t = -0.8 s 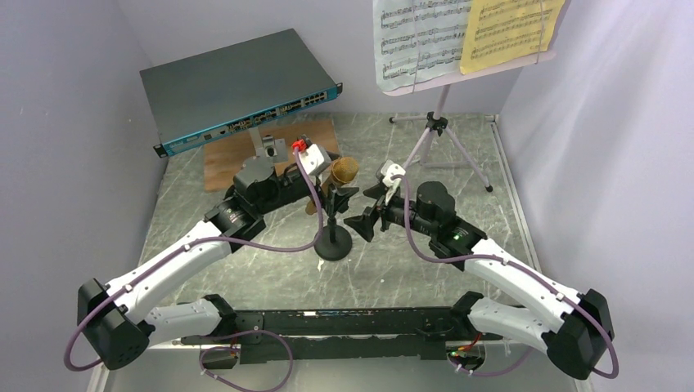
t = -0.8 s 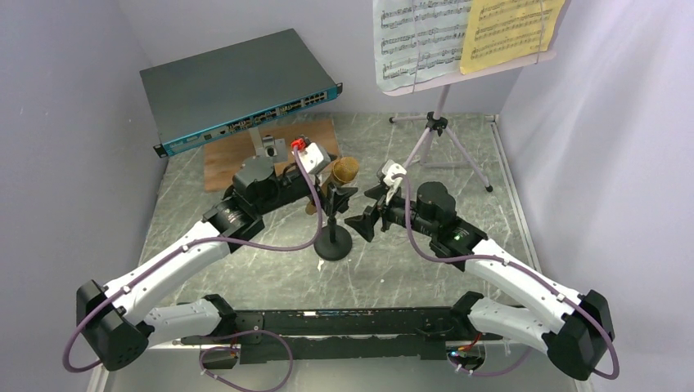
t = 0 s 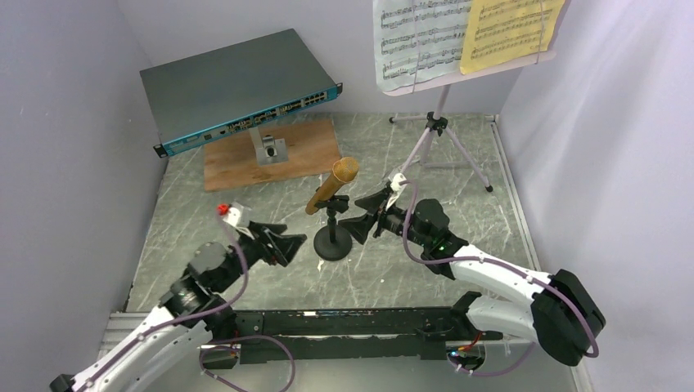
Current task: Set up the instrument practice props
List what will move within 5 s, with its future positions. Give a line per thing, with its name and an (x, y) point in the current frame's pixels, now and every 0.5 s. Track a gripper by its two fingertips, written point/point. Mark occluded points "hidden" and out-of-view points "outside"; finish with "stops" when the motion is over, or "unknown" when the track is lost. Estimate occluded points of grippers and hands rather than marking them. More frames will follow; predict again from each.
gold microphone on black stand: (334, 207) (334, 207) (334, 206) (334, 204) (337, 204) (341, 204) (345, 204) (345, 204) (340, 204) (337, 203) (346, 195)
robot's left gripper: (285, 225)/(305, 234) (305, 232)/(319, 239) (332, 215)/(341, 223) (335, 215)/(341, 221) (336, 215)/(342, 220) (339, 216)/(345, 222) (342, 217)/(348, 223) (343, 217)/(349, 222) (325, 220)/(342, 234) (299, 202)/(323, 223) (265, 204)/(292, 227)
robot's right gripper: (339, 221)/(354, 202) (331, 219)/(340, 206) (328, 217)/(335, 207) (326, 212)/(332, 204) (325, 209)/(330, 203) (329, 210)/(334, 203) (333, 209)/(338, 203) (335, 208)/(340, 201) (329, 209)/(334, 203) (326, 209)/(332, 202) (338, 197)/(344, 191)

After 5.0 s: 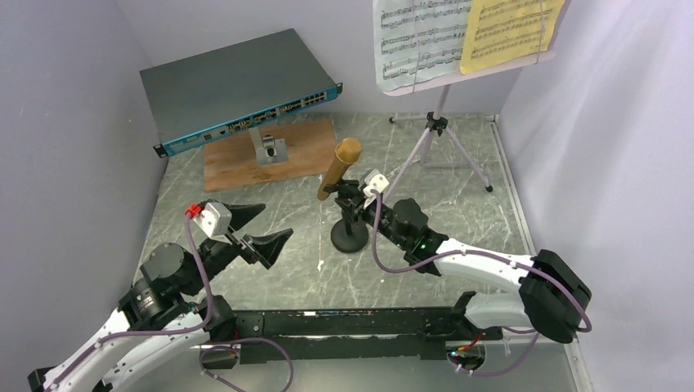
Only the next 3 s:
gold microphone on black stand: (345, 195) (387, 188) (423, 182) (458, 175) stops
robot's left gripper: (265, 205)/(292, 228) (266, 201)/(293, 225) (275, 201)/(301, 226) (277, 201)/(302, 227) (274, 200)/(300, 226) (220, 152)/(253, 175) (155, 127)/(189, 155)
robot's right gripper: (337, 198)/(343, 192) (378, 191)/(386, 185) (445, 167)/(454, 167) (443, 173)/(463, 173) (437, 186)/(468, 192) (511, 175)/(547, 193) (606, 165)/(649, 195)

